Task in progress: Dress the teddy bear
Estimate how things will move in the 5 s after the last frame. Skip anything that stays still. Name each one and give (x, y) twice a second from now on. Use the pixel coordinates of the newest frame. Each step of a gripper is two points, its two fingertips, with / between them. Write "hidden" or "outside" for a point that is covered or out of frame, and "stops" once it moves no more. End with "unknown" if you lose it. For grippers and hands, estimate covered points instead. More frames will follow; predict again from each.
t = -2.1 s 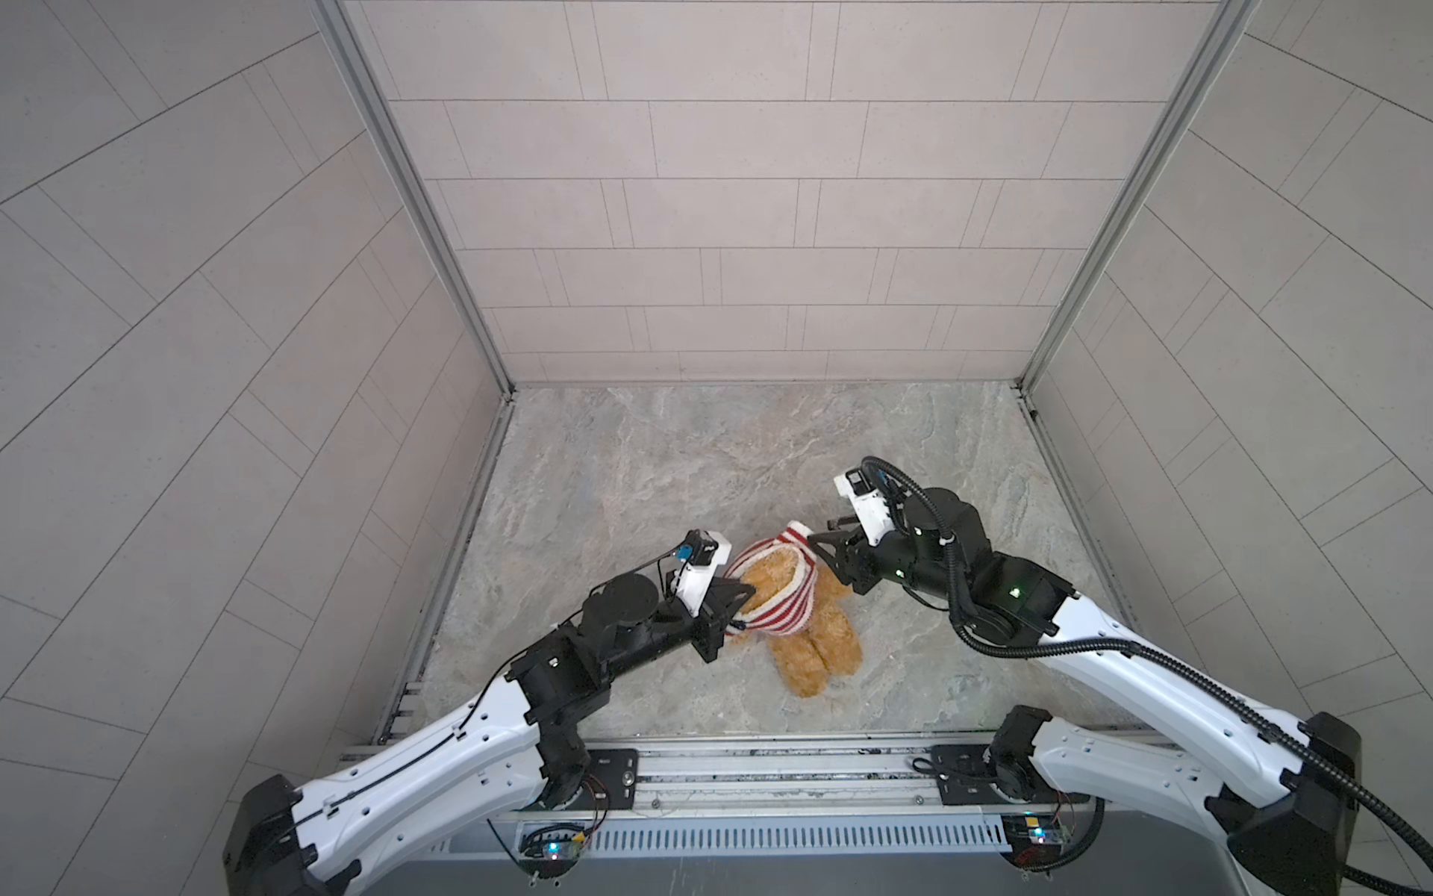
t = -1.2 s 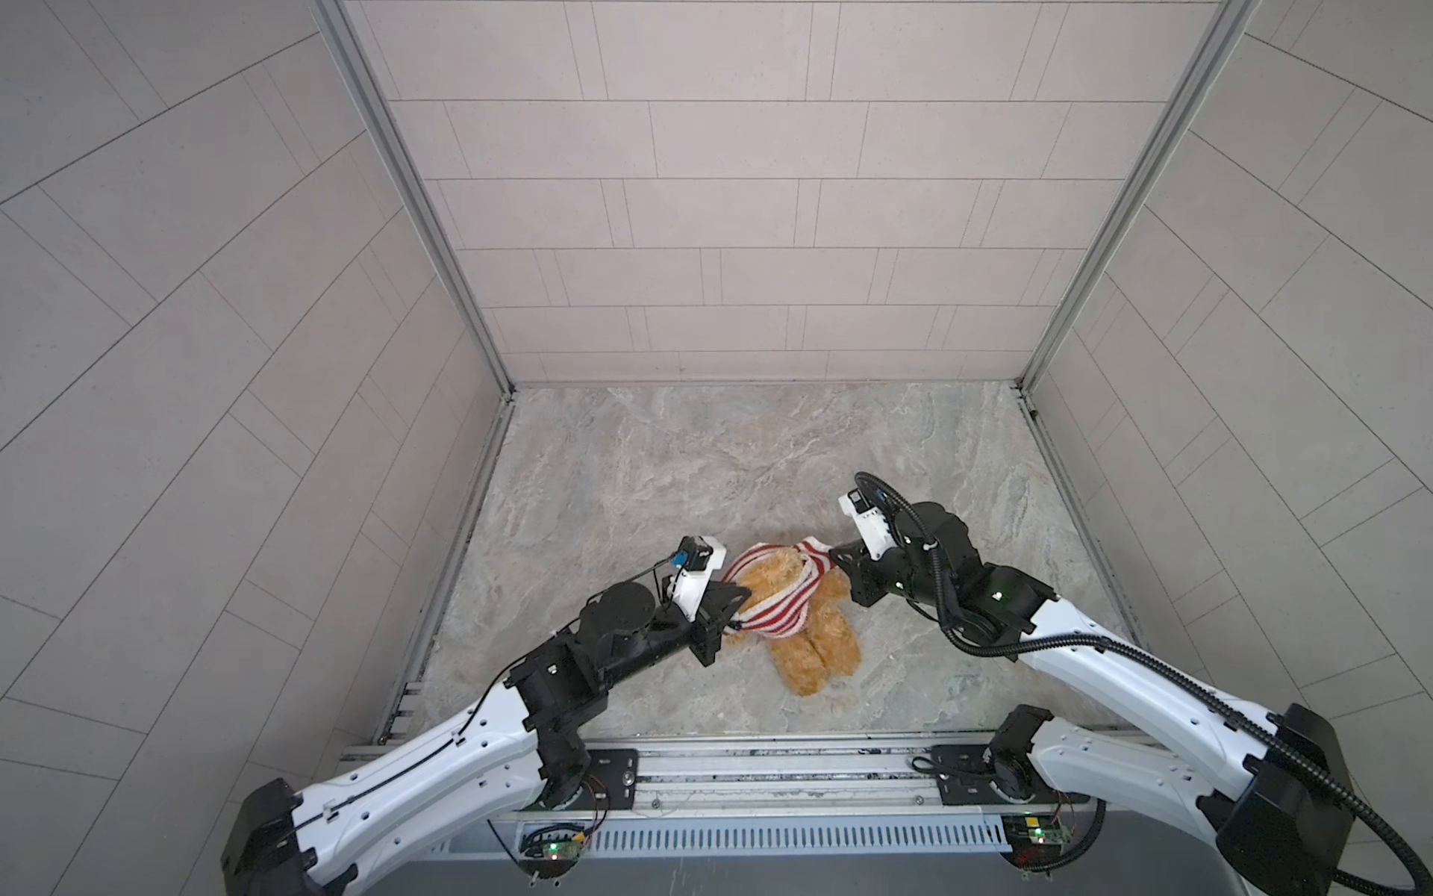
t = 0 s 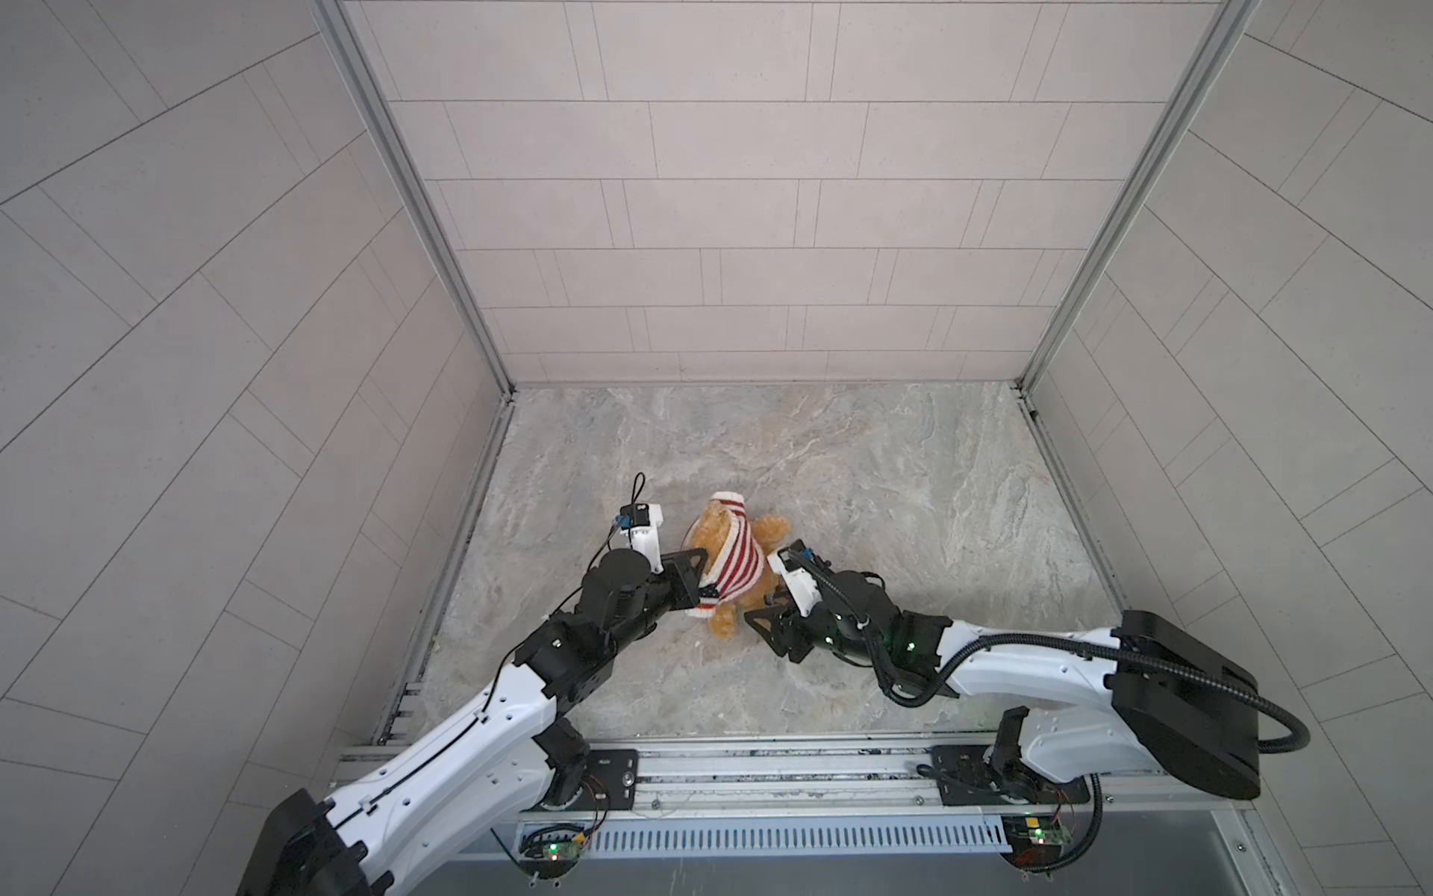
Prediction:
brown teddy bear: (743, 571) (746, 571) (739, 571) (731, 565) (723, 560) (723, 549) (723, 544) (727, 545) (735, 546) (743, 540) (717, 544)
left gripper: (708, 551)/(716, 591) (710, 549)/(719, 591) (694, 547)/(716, 589) (685, 546)/(681, 556) (678, 540)/(676, 547) stops
right gripper: (761, 594)/(743, 614) (746, 580)/(739, 587) (752, 585)/(748, 591) (765, 588)/(759, 596) (768, 591)/(759, 603) (712, 607)/(696, 623) (705, 612)/(696, 632) (710, 609)/(703, 626) (723, 602)/(716, 613) (748, 596)/(741, 603) (708, 603)/(694, 612)

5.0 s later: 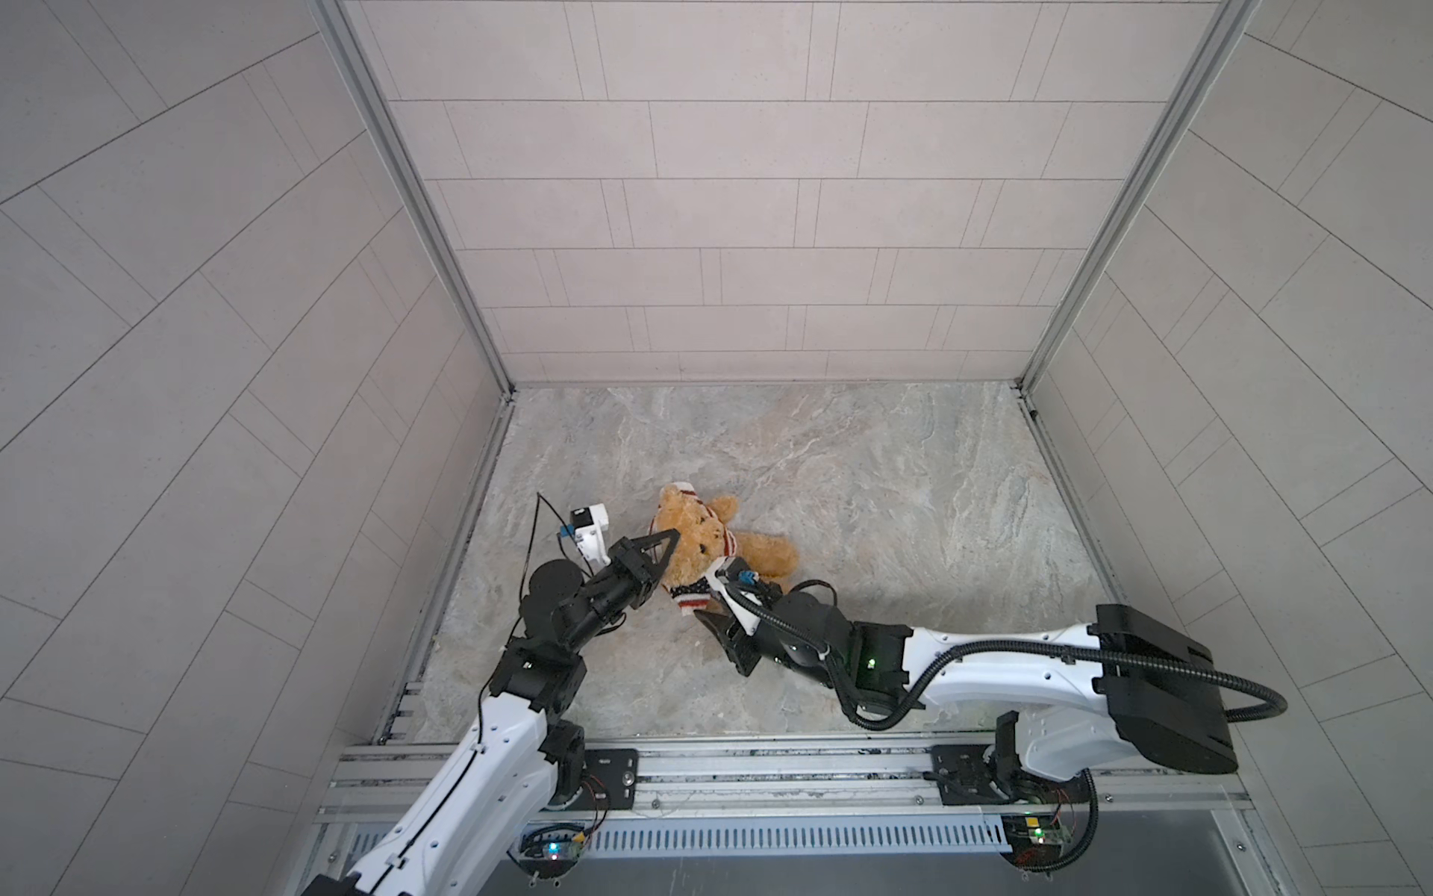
brown teddy bear: (716, 544) (725, 547) (686, 520) (705, 530) (759, 549) (772, 554) (774, 555) (775, 556) (782, 560) (788, 570) (785, 574)
red and white striped sweater: (703, 564) (710, 567) (667, 524) (703, 508) (781, 546) (798, 556) (799, 558) (799, 558) (798, 556) (791, 568) (786, 572)
left gripper: (678, 531)/(676, 538) (694, 531)/(690, 540) (668, 505)/(671, 551) (717, 526)/(717, 559) (793, 573)/(787, 585) (811, 582)/(804, 591) (814, 580)/(808, 591) (815, 580)/(808, 591) (797, 574)/(810, 587) (784, 563)/(796, 568) (771, 554)/(771, 562)
right gripper: (708, 603)/(694, 612) (723, 603)/(710, 612) (813, 558)/(786, 576) (865, 543)/(836, 555) (884, 560)/(857, 565) (861, 564)/(842, 569) (828, 562)/(819, 569) (824, 562)/(817, 569) (824, 564)/(817, 569) (820, 569)/(815, 575) (820, 574)/(815, 580)

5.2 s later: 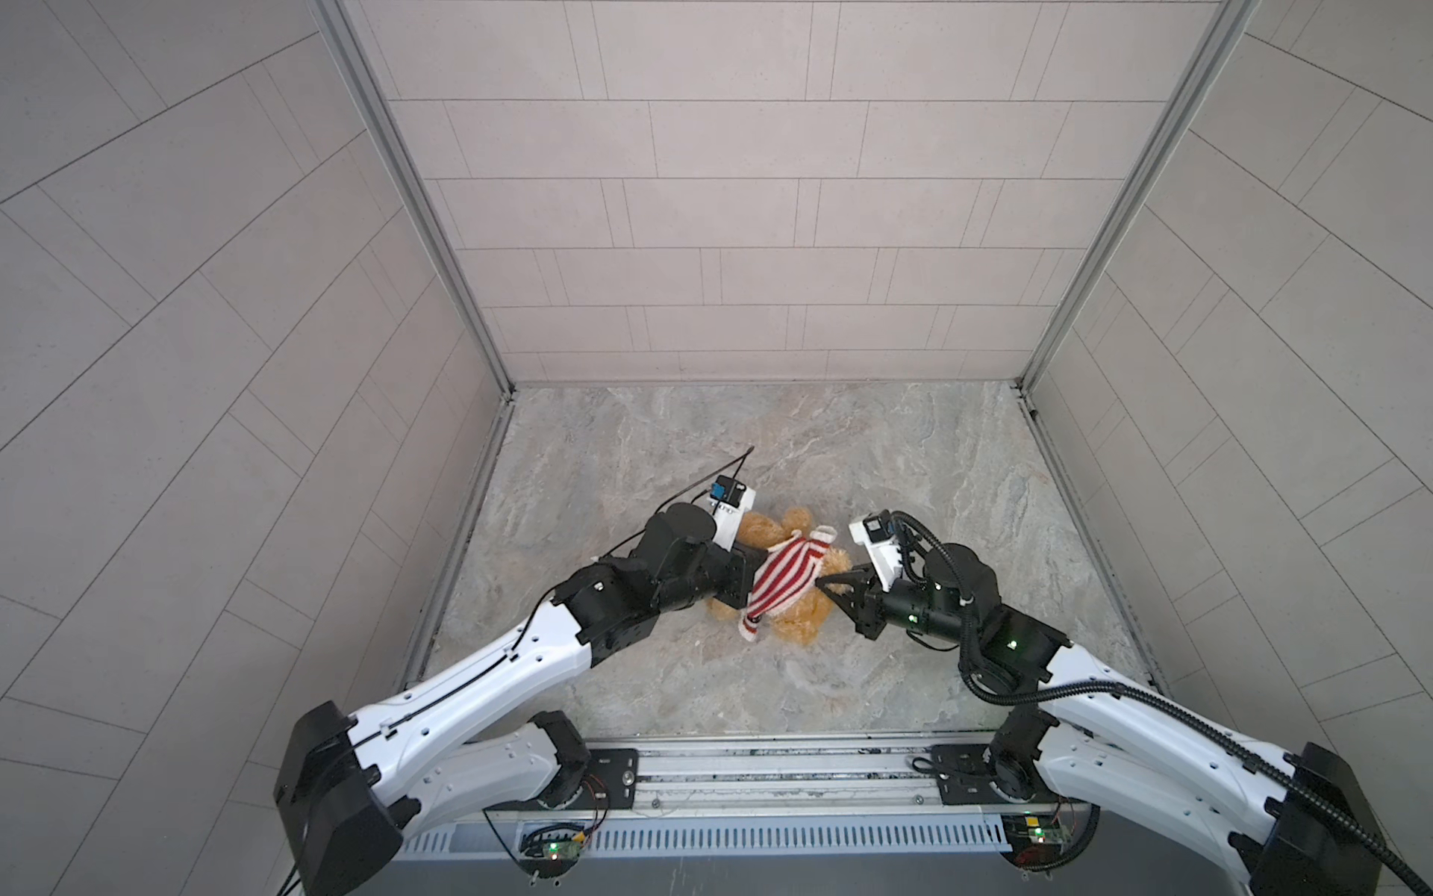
brown teddy bear: (784, 576) (783, 577) (784, 578) (787, 578) (788, 578) (792, 565) (796, 561) (802, 558) (815, 548) (824, 543) (822, 557)
red and white striped sweater: (784, 573) (781, 573) (779, 572) (764, 563) (756, 558) (762, 542) (762, 536) (766, 533) (788, 522) (801, 513) (800, 532)
left gripper: (766, 551)/(761, 560) (744, 537)/(742, 544) (743, 537)/(740, 543) (723, 531)/(721, 538) (715, 539)/(712, 546) (732, 562)/(733, 572) (731, 569)/(732, 578) (734, 570)/(734, 577) (765, 566)/(779, 584) (781, 564)/(807, 589) (790, 567)/(802, 582)
right gripper: (820, 576)/(815, 582) (823, 579)/(819, 586) (824, 580)/(820, 587) (832, 578)/(828, 585) (833, 576)/(831, 583) (829, 563)/(825, 570) (831, 560)/(827, 567) (835, 558)/(832, 565) (841, 550)/(837, 556) stops

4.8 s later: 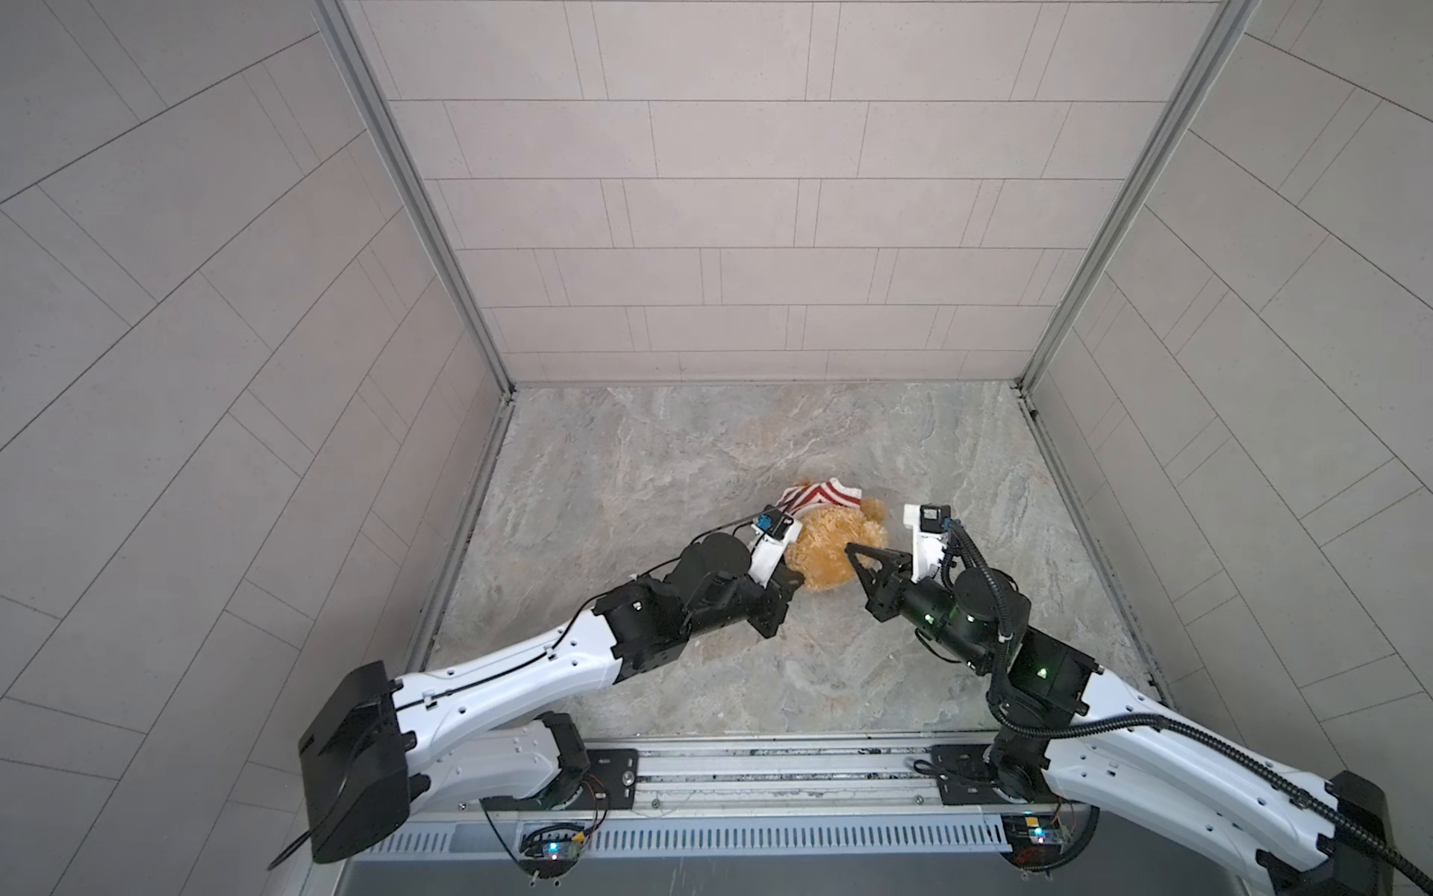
brown teddy bear: (828, 540) (813, 584) (798, 627) (786, 639) (785, 641) (786, 637) (784, 634) stops
red and white striped sweater: (806, 511) (792, 565) (778, 619) (769, 628) (766, 619) (769, 614) (775, 612) (777, 612) (770, 603) stops
left gripper: (790, 562)/(804, 578) (789, 574)/(799, 587) (788, 587)/(794, 596) (788, 588)/(793, 597) (756, 565)/(759, 572) (751, 579)/(751, 588) (766, 576)/(766, 585) (802, 573)/(804, 580) (741, 567)/(743, 573) (746, 591)/(747, 600) (754, 591)/(758, 605)
right gripper: (849, 542)/(844, 549) (844, 549)/(831, 570) (838, 556)/(818, 592) (828, 573)/(811, 602) (831, 585)/(817, 600) (833, 585)/(820, 594) stops

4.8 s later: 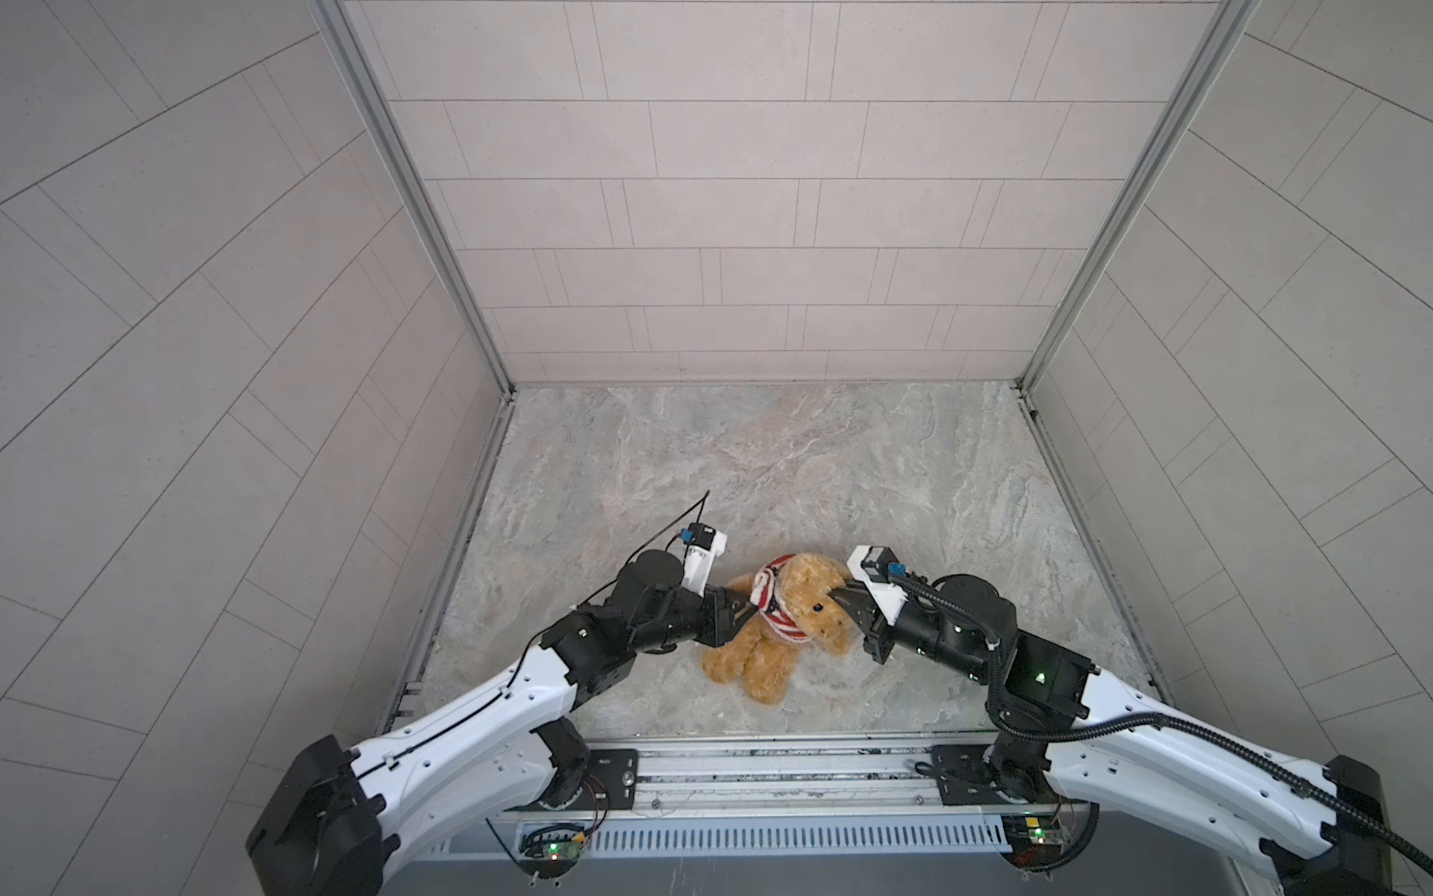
left gripper: (752, 594)/(757, 607) (757, 588)/(760, 603) (753, 577)/(755, 589) (735, 571)/(735, 578) (725, 584)/(725, 590) (725, 591)/(725, 598) (715, 586)/(715, 593) (721, 579)/(723, 591) (732, 571)/(734, 591) stops

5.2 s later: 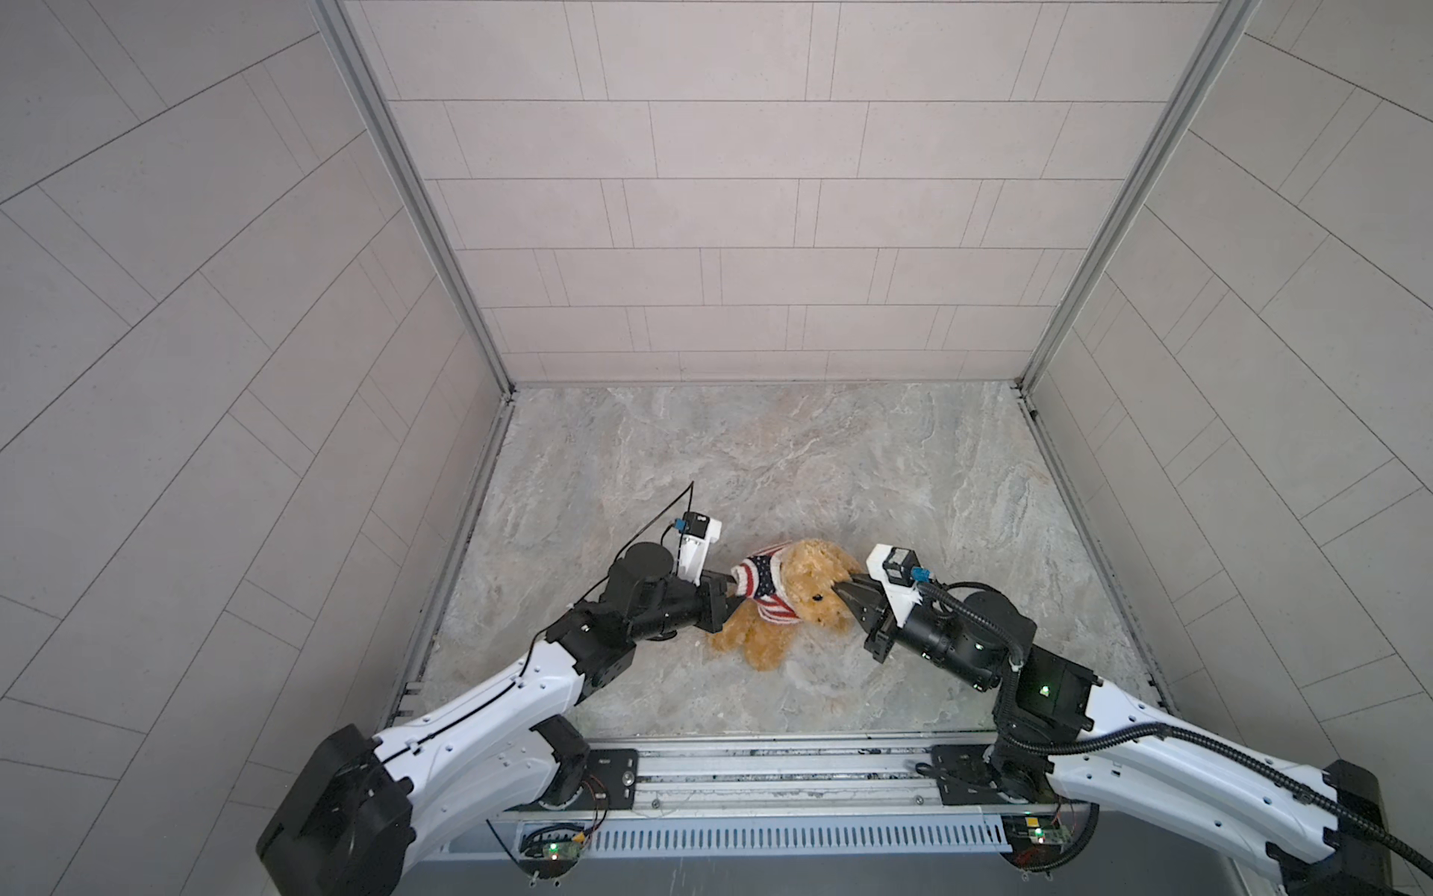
brown teddy bear: (786, 600) (784, 598) (790, 603) (788, 605) (781, 607) (779, 602) (784, 601) (777, 606) (788, 611) (799, 616) (811, 623)
red and white striped sweater: (761, 585) (766, 591) (770, 587) (773, 594) (768, 596) (756, 594) (753, 599) (751, 604) (766, 609) (782, 614) (795, 620)
left gripper: (739, 578)/(743, 596) (750, 587)/(757, 603) (725, 576)/(728, 585) (777, 553)/(802, 576) (793, 560)/(799, 580) (769, 556)/(773, 570) (764, 565)/(768, 577) (765, 568)/(774, 581) (774, 562)/(790, 583) (782, 556)/(806, 586) (793, 553)/(820, 587)

